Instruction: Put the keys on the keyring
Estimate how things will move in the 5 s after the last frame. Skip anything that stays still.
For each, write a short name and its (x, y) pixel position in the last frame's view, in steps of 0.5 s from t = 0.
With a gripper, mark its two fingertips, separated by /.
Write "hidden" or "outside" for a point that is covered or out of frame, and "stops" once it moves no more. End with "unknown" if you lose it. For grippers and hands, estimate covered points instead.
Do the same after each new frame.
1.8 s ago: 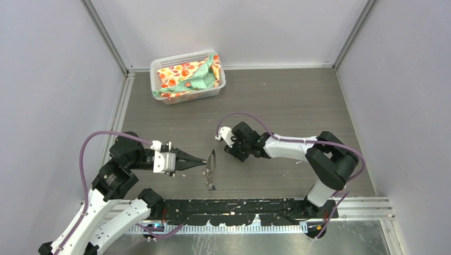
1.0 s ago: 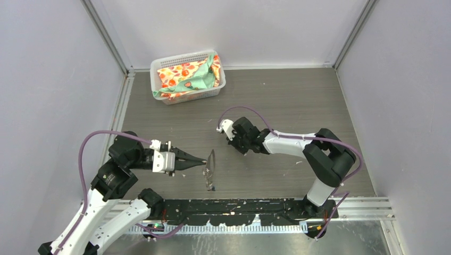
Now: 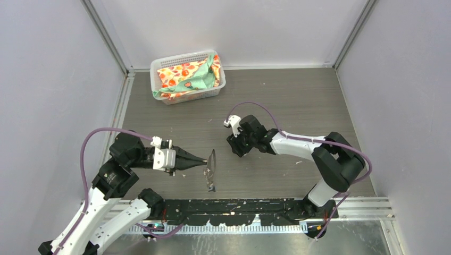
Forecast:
large metal keyring with blue tag: (211, 169) (211, 169) (211, 169) (211, 168) (218, 166) (222, 166) (225, 164) (224, 169) (222, 174) stops
yellow-headed key: hidden hidden hidden (235, 141) (239, 142) (239, 146) (241, 148) (240, 159) (234, 163) (228, 163) (226, 162)
robot's left gripper: (208, 161)/(208, 161) (208, 161)/(208, 161) (208, 160)/(208, 161) (208, 160)/(208, 161) (215, 157)/(214, 158) (218, 156)/(218, 156) (220, 157)/(220, 157) (220, 158)/(220, 158) (221, 161)/(221, 161) stops
robot's right gripper: (234, 152)/(240, 144) (234, 148)/(239, 143) (237, 145)/(237, 145) (235, 135)/(235, 135) (237, 136)/(237, 136) (238, 142)/(238, 142) (239, 140)/(239, 140) (238, 152)/(238, 152) (233, 159)/(233, 159) (226, 159)/(226, 159) (225, 158)/(225, 158)

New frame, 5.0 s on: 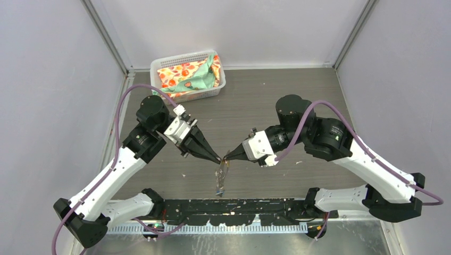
large metal keyring with blue tag: (222, 174) (223, 170) (223, 168) (223, 170) (223, 170) (223, 172) (223, 173) (223, 173) (222, 173) (223, 173) (225, 164)
yellow-headed key: (226, 162) (227, 161) (227, 161) (227, 161) (227, 161) (227, 160) (227, 160) (228, 159) (226, 158) (227, 158) (223, 147)
robot's right gripper: (225, 157)/(225, 157) (227, 157)/(227, 157) (227, 158)/(227, 158) (227, 157)/(227, 157) (226, 157)/(226, 157) (224, 156)/(224, 156) (222, 155)/(222, 155) (219, 154)/(219, 154) (218, 152)/(218, 152) (218, 153)/(218, 153) (215, 148)/(214, 144)

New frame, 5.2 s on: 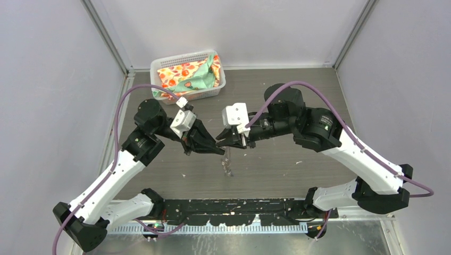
large metal keyring with blue tag: (226, 161) (228, 157) (228, 156) (228, 156) (226, 159) (226, 151) (226, 148) stops
yellow-headed key: (221, 142) (226, 134) (225, 136) (223, 141) (222, 138) (219, 134) (219, 131) stops
robot's left gripper: (224, 151)/(224, 151) (226, 144)/(226, 144) (225, 141)/(225, 142) (225, 143)/(225, 143) (224, 140)/(224, 141) (222, 137)/(222, 137) (222, 132)/(222, 133) (222, 131)/(222, 132) (222, 132)/(222, 132) (222, 131)/(222, 131) (219, 131)/(219, 136)
robot's right gripper: (216, 145)/(216, 140) (220, 139)/(220, 128) (222, 139)/(222, 125) (221, 140)/(220, 125) (228, 137)/(229, 116) (229, 138)/(231, 119) (221, 135)/(221, 123) (220, 135)/(221, 127) (220, 132)/(220, 132) stops

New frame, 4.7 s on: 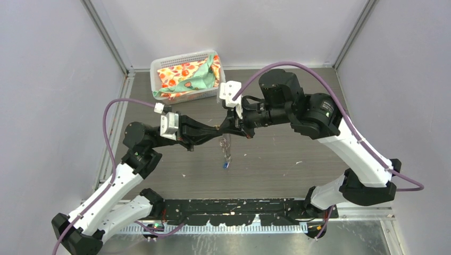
large metal keyring with blue tag: (226, 148) (222, 149) (221, 160) (222, 170) (218, 172) (213, 174) (212, 167) (217, 163) (218, 167) (218, 171) (219, 172)
yellow-headed key: (218, 127) (218, 129) (216, 145) (215, 156) (212, 159) (211, 161) (210, 151) (211, 145) (213, 156) stops
robot's left gripper: (222, 131)/(222, 131) (215, 135)/(216, 140) (213, 133)/(214, 140) (213, 149)/(212, 155) (212, 152)/(210, 158) (211, 154)/(210, 158) (211, 157)/(210, 157) (210, 160)/(210, 161) (214, 143)/(212, 157) (214, 153)/(212, 165) (215, 153)/(214, 158)
robot's right gripper: (219, 129)/(219, 129) (223, 130)/(223, 130) (222, 142)/(222, 142) (218, 158)/(218, 158) (213, 159)/(213, 159) (212, 159)/(212, 159) (212, 156)/(212, 156) (212, 142)/(212, 142) (216, 156)/(216, 156) stops

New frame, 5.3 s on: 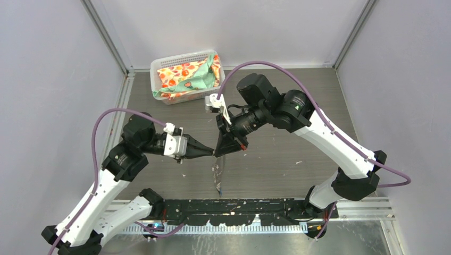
large metal keyring with blue tag: (219, 171) (217, 167) (216, 164) (214, 161) (217, 156) (221, 152) (220, 151) (219, 156) (220, 162) stops
yellow-headed key: (214, 153) (213, 151) (212, 149) (209, 145) (213, 135) (214, 138) (216, 139) (217, 144) (217, 151) stops
robot's left gripper: (215, 152)/(215, 153) (211, 148)/(211, 148) (210, 150)/(210, 151) (210, 153)/(209, 160) (211, 130)/(212, 142) (215, 134)/(215, 140) (215, 138)/(215, 139) (217, 146)/(217, 146) stops
robot's right gripper: (215, 155)/(215, 155) (218, 149)/(218, 149) (217, 146)/(217, 146) (212, 137)/(212, 137) (218, 131)/(218, 131) (217, 133)/(217, 133) (218, 137)/(218, 137) (220, 135)/(221, 124) (221, 148)/(221, 140) (220, 150)/(220, 145) (218, 149)/(218, 149)

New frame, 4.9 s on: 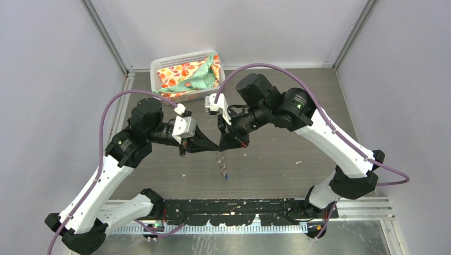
large metal keyring with blue tag: (223, 163) (220, 166) (217, 168) (216, 169) (216, 171) (214, 172) (214, 169) (212, 173) (213, 167) (218, 158) (220, 158)
yellow-headed key: (218, 150) (217, 149) (216, 148) (215, 151) (213, 156) (211, 156) (210, 157) (209, 157) (208, 153) (209, 146) (212, 145)
robot's left gripper: (218, 147)/(218, 148) (219, 139)/(217, 150) (215, 142)/(213, 153) (213, 147)/(211, 156) (211, 151)/(209, 160) (209, 151)/(208, 160) (210, 154)/(209, 161) (209, 155)/(209, 157) (209, 153)/(209, 153) (210, 150)/(210, 152) (212, 140)/(212, 149)
robot's right gripper: (219, 149)/(219, 149) (223, 151)/(223, 151) (220, 149)/(220, 149) (216, 152)/(216, 152) (215, 154)/(215, 154) (214, 155)/(214, 155) (212, 156)/(212, 156) (211, 156)/(211, 156) (211, 150)/(211, 150) (214, 144)/(214, 144) (214, 136)/(214, 136)

